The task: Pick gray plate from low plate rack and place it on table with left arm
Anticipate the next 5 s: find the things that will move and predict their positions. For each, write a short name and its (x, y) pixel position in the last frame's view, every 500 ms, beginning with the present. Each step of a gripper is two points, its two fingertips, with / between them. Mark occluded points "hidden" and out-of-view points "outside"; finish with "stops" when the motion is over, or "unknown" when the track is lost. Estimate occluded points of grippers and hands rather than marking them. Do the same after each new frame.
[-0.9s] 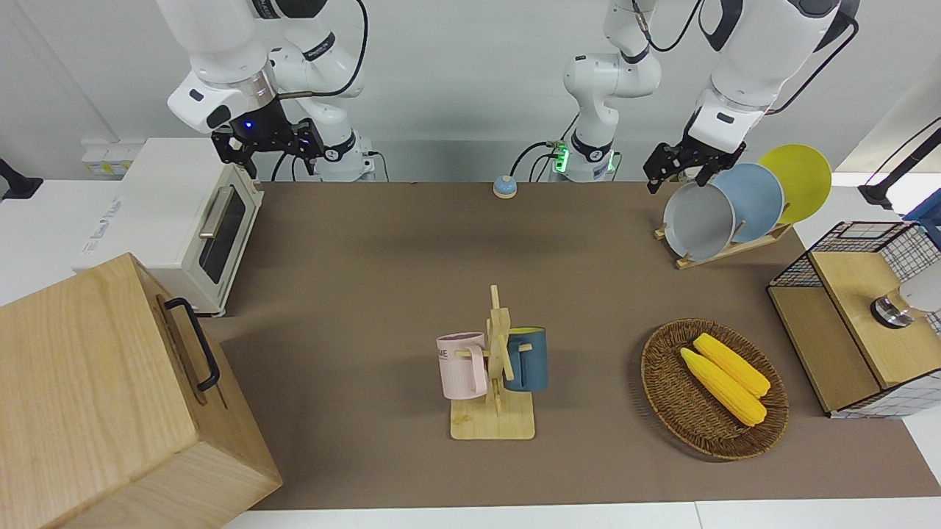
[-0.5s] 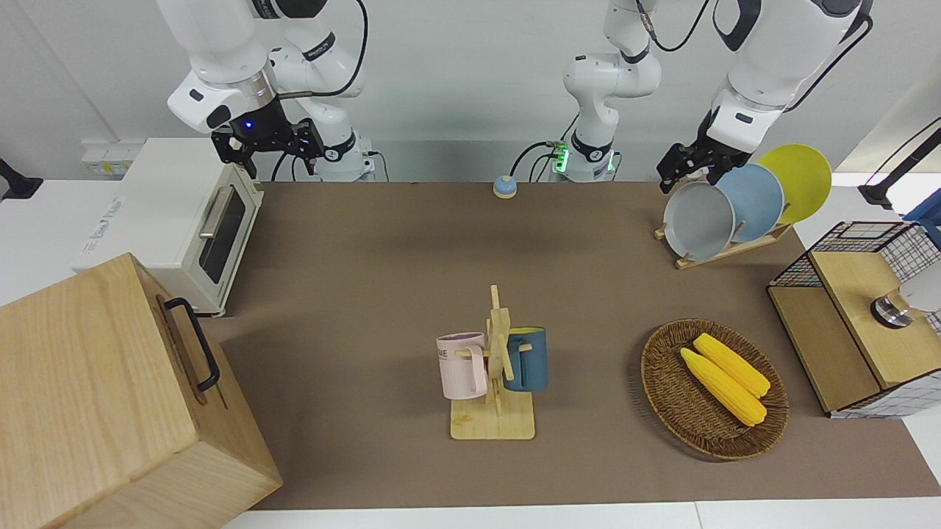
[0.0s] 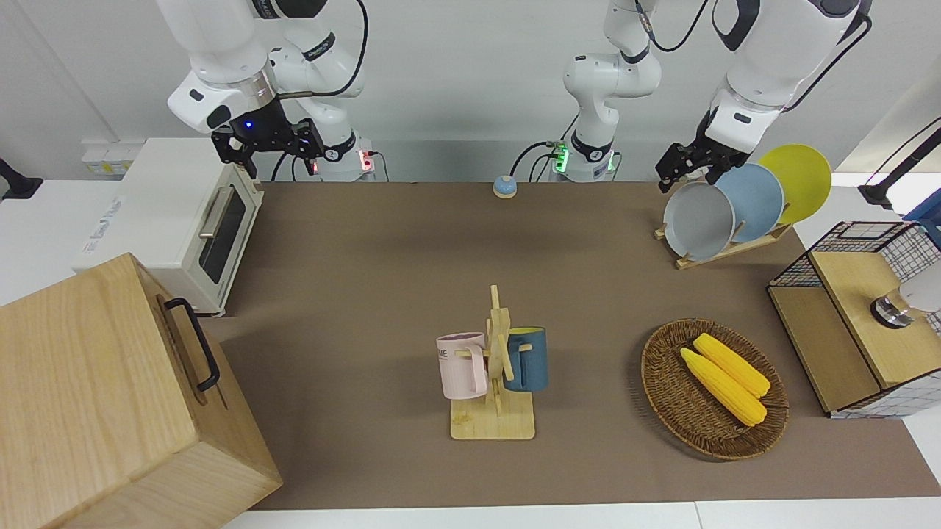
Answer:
gray plate: (698, 222) (698, 222) (698, 222) (698, 222) (698, 222) (698, 222) (698, 221) (699, 220) (701, 219) (709, 207) (715, 183)
robot's left gripper: (664, 190)/(707, 182) (678, 185)/(724, 177) (725, 169)/(767, 157) (712, 186)/(750, 176) (716, 196)/(749, 185) (706, 208)/(737, 197) (708, 210)/(722, 205) (712, 209)/(716, 207) (714, 210)/(719, 208) (721, 198)/(726, 196) (730, 170)/(735, 169)

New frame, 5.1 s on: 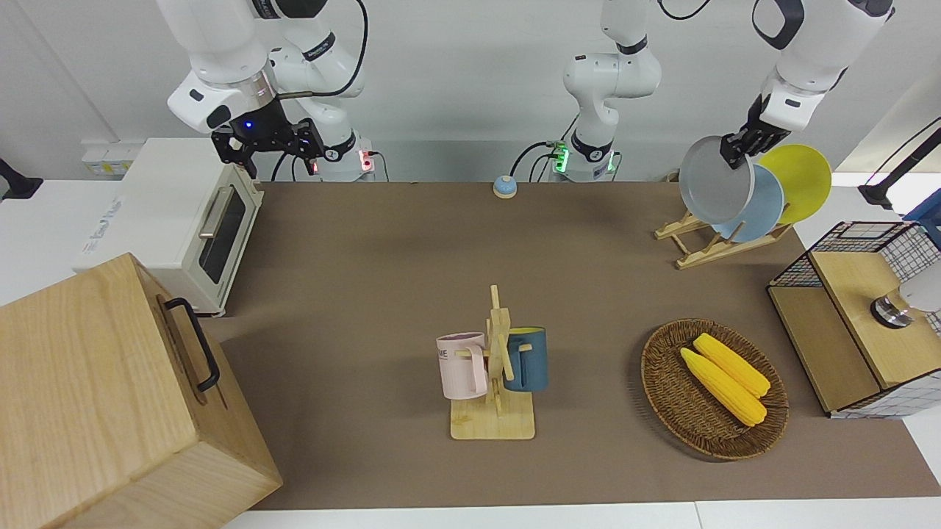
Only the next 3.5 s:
gray plate: (716, 179) (711, 170) (652, 190) (608, 216) (589, 236) (587, 243) (587, 249) (586, 257)
robot's left gripper: (730, 166)/(736, 165) (727, 155)/(733, 153) (671, 169)/(675, 169) (620, 207)/(624, 206) (603, 230)/(607, 230) (603, 236)/(607, 235) (595, 236)/(618, 232) (598, 235)/(628, 231)

